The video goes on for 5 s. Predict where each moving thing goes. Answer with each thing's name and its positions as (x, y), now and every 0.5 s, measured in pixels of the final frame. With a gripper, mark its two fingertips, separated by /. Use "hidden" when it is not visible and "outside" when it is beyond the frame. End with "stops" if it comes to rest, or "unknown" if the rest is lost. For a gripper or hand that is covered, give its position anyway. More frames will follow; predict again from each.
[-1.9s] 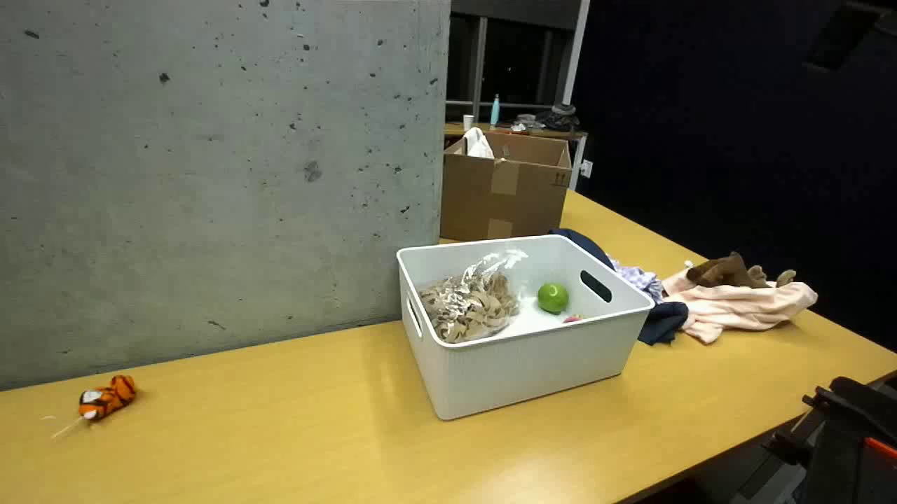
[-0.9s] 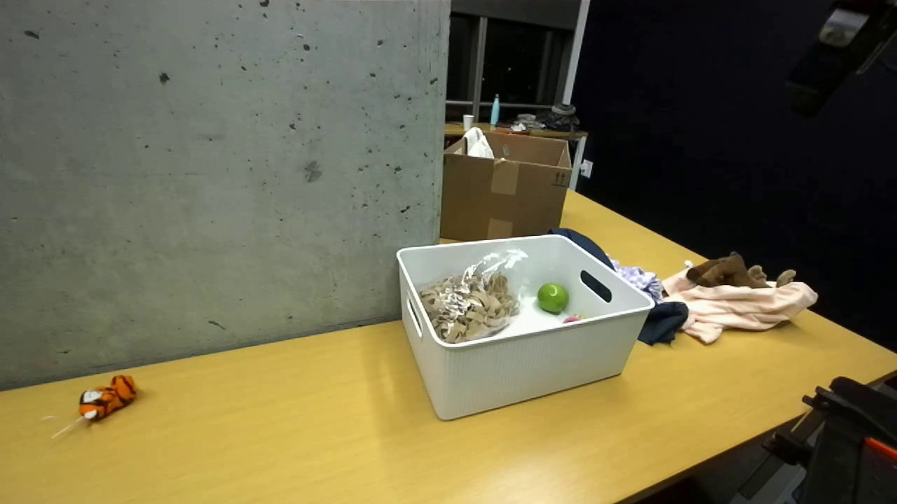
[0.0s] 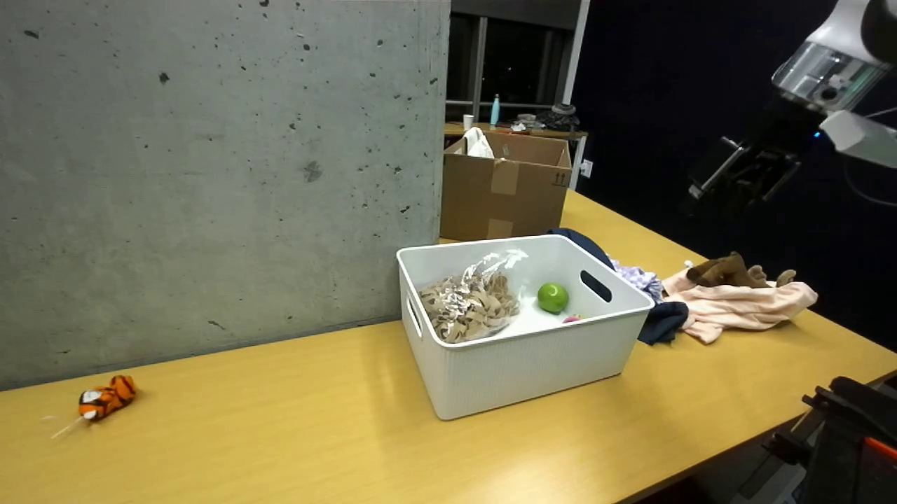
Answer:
pale pink towel: (737, 304) (737, 304) (737, 304) (737, 304) (737, 304) (737, 304) (737, 304) (737, 303) (729, 294) (719, 284) (719, 284)
brown plush animal: (737, 274) (737, 274) (737, 274) (737, 274) (737, 274) (737, 274) (737, 274) (737, 277) (724, 282) (704, 289) (701, 290)
gripper: (724, 215)/(687, 212) (731, 256)/(690, 250) (775, 288)/(730, 279) (780, 314)/(732, 304) (765, 333)/(718, 322) (739, 331)/(695, 319) (707, 331)/(674, 322) (689, 324)/(679, 321) (700, 294)/(695, 292) (720, 248)/(715, 247) (730, 243)/(725, 241)

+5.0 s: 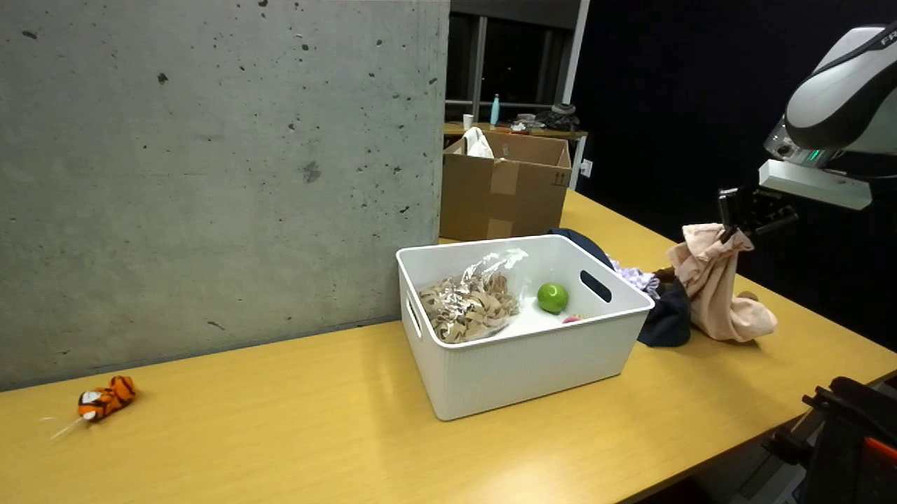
pale pink towel: (719, 284) (730, 291) (738, 299) (741, 300) (741, 300) (741, 300) (741, 300) (741, 301) stops
gripper: (730, 243)/(725, 241) (761, 261)/(755, 260) (783, 281)/(770, 278) (799, 290)/(758, 282) (835, 265)/(780, 253) (771, 242)/(725, 233) (750, 265)/(709, 258) (756, 284)/(715, 278) (767, 303)/(725, 299) (756, 320)/(715, 317) (762, 306)/(720, 306)

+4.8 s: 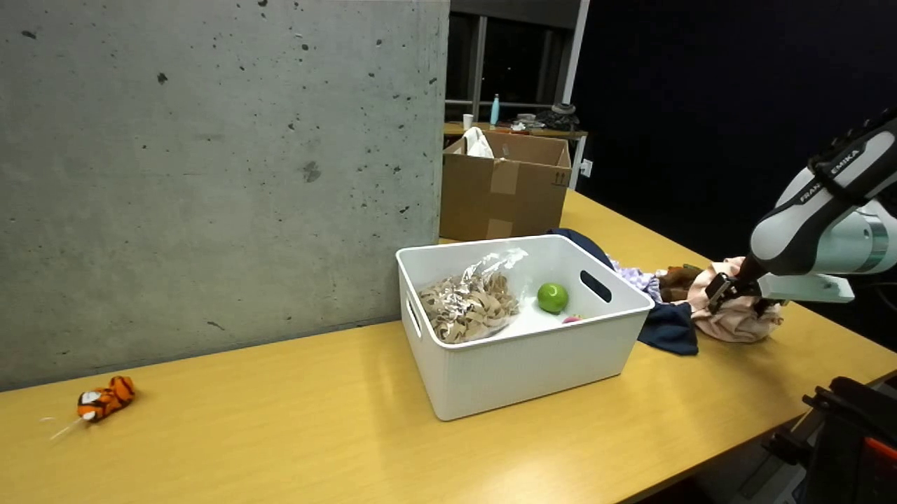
pale pink towel: (734, 302) (735, 302) (736, 303) (735, 305) (734, 306) (733, 308) (734, 306) (742, 300) (747, 292) (748, 296) (751, 308)
brown plush animal: (698, 288) (698, 288) (698, 288) (698, 290) (698, 292) (698, 294) (701, 292) (705, 290) hidden (738, 311) (734, 312)
gripper: (754, 314)/(713, 312) (779, 289)/(736, 291) (774, 276)/(732, 279) (750, 283)/(710, 286) (740, 302)/(702, 306) (725, 309)/(695, 311) (711, 308)/(701, 308) (736, 289)/(736, 289) (744, 253)/(744, 253) (744, 260)/(744, 260) (756, 284)/(754, 283)

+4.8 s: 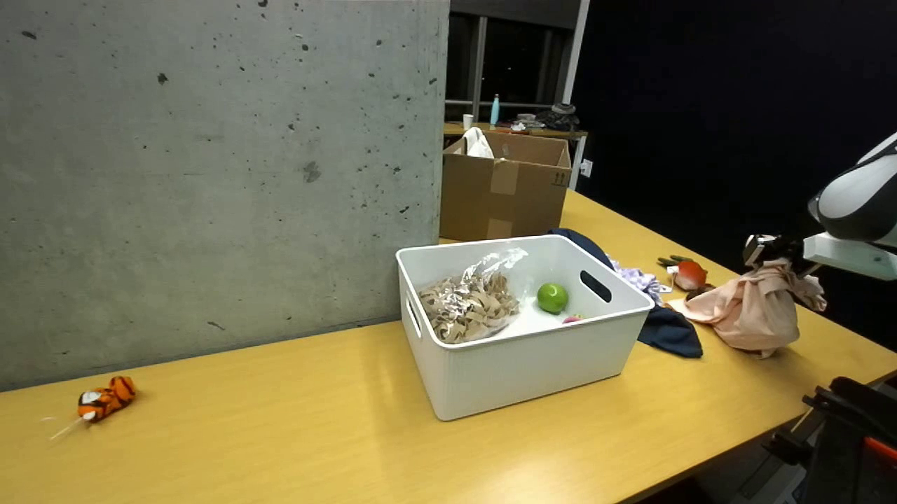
pale pink towel: (753, 307) (749, 311) (746, 316) (746, 316) (745, 317) (744, 320) (743, 325) (742, 326) (742, 326) (741, 325) (760, 317)
gripper: (754, 274)/(754, 274) (752, 291)/(738, 288) (778, 291)/(742, 281) (796, 305)/(755, 288) (785, 303)/(745, 286) (755, 309)/(718, 293) (758, 326)/(719, 313) (756, 328)/(716, 319) (744, 330)/(717, 325) (737, 329)/(722, 326) (752, 322)/(738, 319)

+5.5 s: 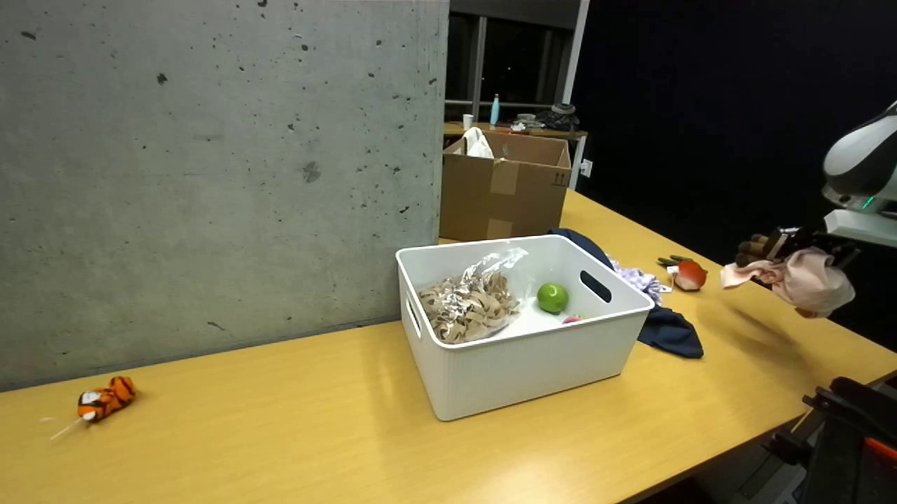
pale pink towel: (799, 277) (789, 198) (726, 136) (653, 137) (588, 183) (541, 238) (541, 287) (548, 313) stops
brown plush animal: (779, 263) (765, 186) (698, 122) (626, 122) (561, 167) (519, 221) (520, 261) (503, 303) (493, 318) stops
gripper: (794, 278)/(778, 275) (784, 197)/(768, 195) (711, 133)/(698, 131) (639, 133)/(627, 130) (577, 181)/(566, 180) (531, 230)/(520, 231) (537, 208)/(510, 209) (584, 211)/(555, 207) (650, 244)/(620, 238) (650, 250)/(621, 244) (634, 247)/(605, 239)

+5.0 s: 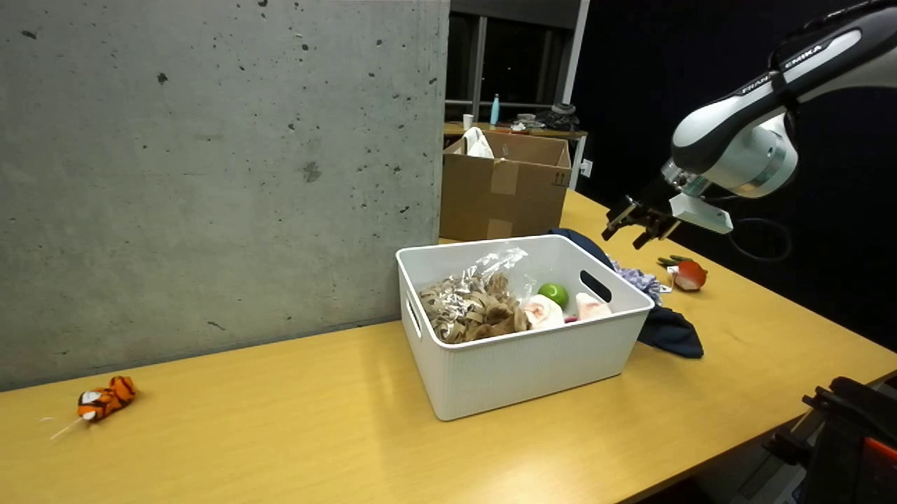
navy blue cloth: (626, 294) (626, 294) (626, 294) (626, 294) (624, 292) (620, 280) (619, 262) (641, 267) (651, 271) (656, 258) (669, 244)
gripper: (634, 247)/(605, 239) (607, 242)/(579, 234) (602, 253)/(574, 245) (591, 257)/(570, 251) (587, 250)/(583, 248) (590, 223)/(588, 223) (595, 184)/(593, 183) (652, 189)/(650, 189) (673, 201)/(671, 201) (684, 156)/(682, 156) (724, 146)/(722, 146)

